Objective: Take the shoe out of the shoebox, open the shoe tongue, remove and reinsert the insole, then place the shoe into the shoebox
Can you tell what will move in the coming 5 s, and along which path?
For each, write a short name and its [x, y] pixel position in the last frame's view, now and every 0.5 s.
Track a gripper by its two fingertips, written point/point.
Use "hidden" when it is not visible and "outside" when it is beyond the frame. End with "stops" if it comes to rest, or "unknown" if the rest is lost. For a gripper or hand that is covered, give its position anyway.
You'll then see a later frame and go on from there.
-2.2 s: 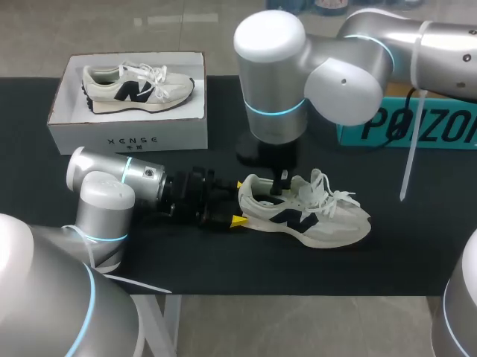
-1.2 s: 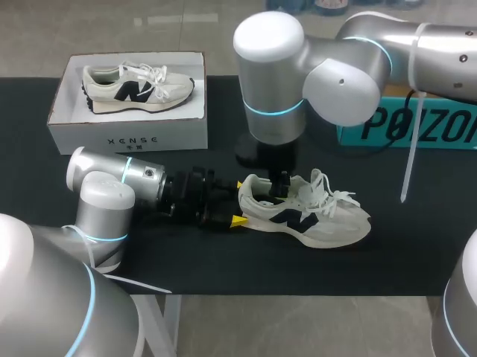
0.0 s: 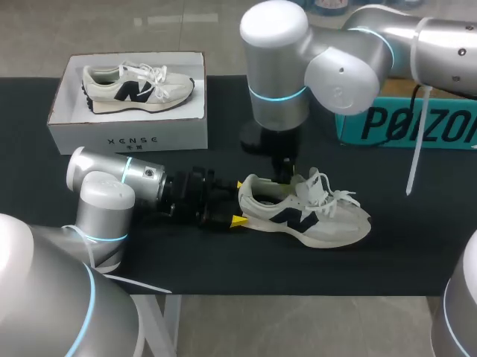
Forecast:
black insole with white logo: [304, 216] [304, 216] [304, 216] [304, 216] [304, 216] [304, 215] [304, 215] [304, 214] [304, 212] [305, 207] [302, 200]
robot's right gripper: [286, 186]/[289, 176] [286, 196]/[289, 187] [290, 199]/[292, 190] [290, 202]/[293, 191] [289, 214]/[292, 204] [290, 217]/[290, 215] [290, 215]/[291, 214] [290, 210]/[290, 210] [290, 202]/[290, 202] [297, 193]/[297, 193] [306, 182]/[306, 182]

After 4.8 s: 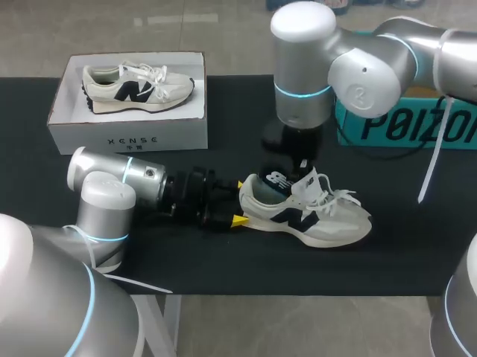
black insole with white logo: [306, 202] [296, 197] [287, 191] [282, 185] [277, 179] [274, 175] stops
robot's right gripper: [304, 187]/[304, 187] [302, 178]/[302, 178] [278, 173]/[278, 173] [264, 139]/[264, 139] [266, 149]/[266, 148] [270, 158]/[270, 158] [270, 162]/[273, 154] [266, 161]/[272, 149] [272, 166]/[277, 156] [268, 169]/[273, 160] [267, 164]/[267, 164]

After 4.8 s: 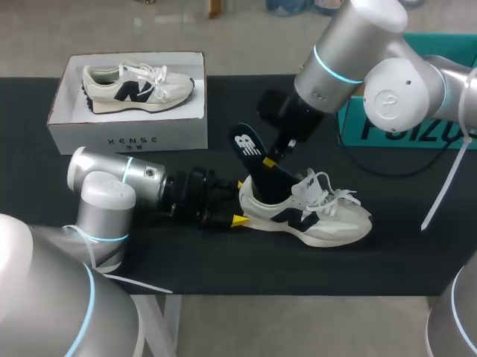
black insole with white logo: [274, 175] [272, 172] [267, 132] [266, 115] [270, 113] [281, 110] [293, 110] [297, 105] [328, 111] [333, 110] [324, 107]
robot's right gripper: [266, 166]/[268, 163] [266, 162]/[266, 161] [262, 124]/[263, 124] [263, 103]/[263, 102] [262, 100]/[263, 99] [277, 97]/[277, 97] [296, 99]/[296, 98] [298, 98]/[298, 97] [331, 102]/[331, 101] [343, 104]/[343, 103] [325, 98]/[326, 97]

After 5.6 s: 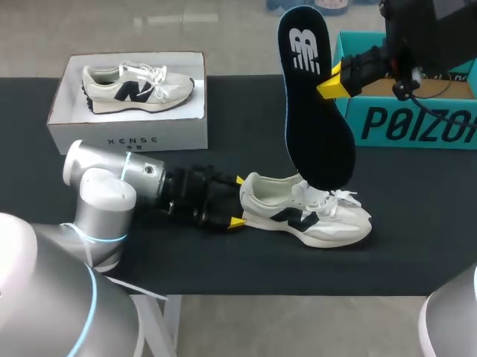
black insole with white logo: [316, 100] [316, 100] [316, 100] [316, 100] [316, 100] [320, 100] [328, 99] [335, 97] stops
robot's left gripper: [249, 191]/[245, 222] [232, 188]/[227, 220] [227, 168]/[212, 199] [234, 158]/[214, 187] [237, 158]/[220, 188] [239, 155]/[223, 186] [239, 155]/[223, 186] [245, 152]/[229, 183] [273, 148]/[260, 179] [285, 164]/[274, 194] [284, 176]/[278, 193]
robot's right gripper: [321, 93]/[321, 92] [321, 93]/[321, 92] [321, 93]/[321, 92] [321, 92]/[321, 92] [320, 92]/[321, 91] [323, 92]/[323, 91] [342, 90]/[342, 89] stops

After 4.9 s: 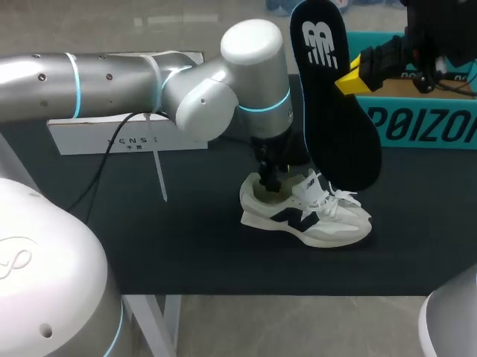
white sneaker: [306, 212] [306, 210] [303, 209] [299, 205] [291, 201] [299, 218] [302, 226] [302, 229] [301, 223] stops
robot's left gripper: [284, 172]/[277, 194] [282, 186]/[281, 187] [283, 182]/[282, 183] [286, 174]/[285, 175] [290, 163]/[288, 163] [305, 181]/[303, 181] [310, 189]/[308, 190] [311, 196]/[310, 196] [315, 188]/[306, 189] [314, 136]/[282, 151] [273, 122]/[243, 147]

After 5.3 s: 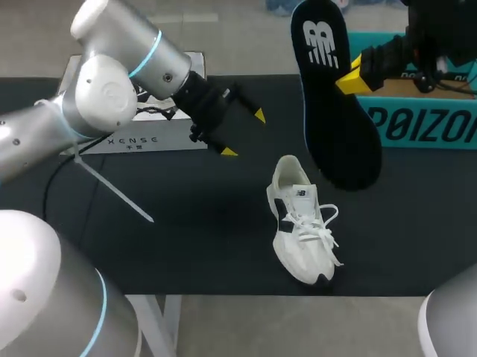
black insole with white logo: [335, 97] [335, 97] [335, 97] [335, 97] [335, 97] [335, 97] [363, 93] [397, 91] [379, 106] [360, 121] [349, 130]
robot's left gripper: [262, 124]/[237, 152] [259, 123]/[239, 156] [262, 130]/[246, 160] [271, 128]/[268, 158] [285, 123]/[284, 153] [289, 122]/[287, 153] stops
robot's right gripper: [340, 89]/[340, 88] [340, 89]/[340, 88] [340, 89]/[340, 88] [340, 89]/[340, 88] [340, 89]/[341, 88] [340, 89]/[340, 88] [344, 90]/[344, 89] [423, 89]/[423, 88] [397, 128]/[397, 128] [362, 117]/[362, 117] [346, 114]/[346, 114]

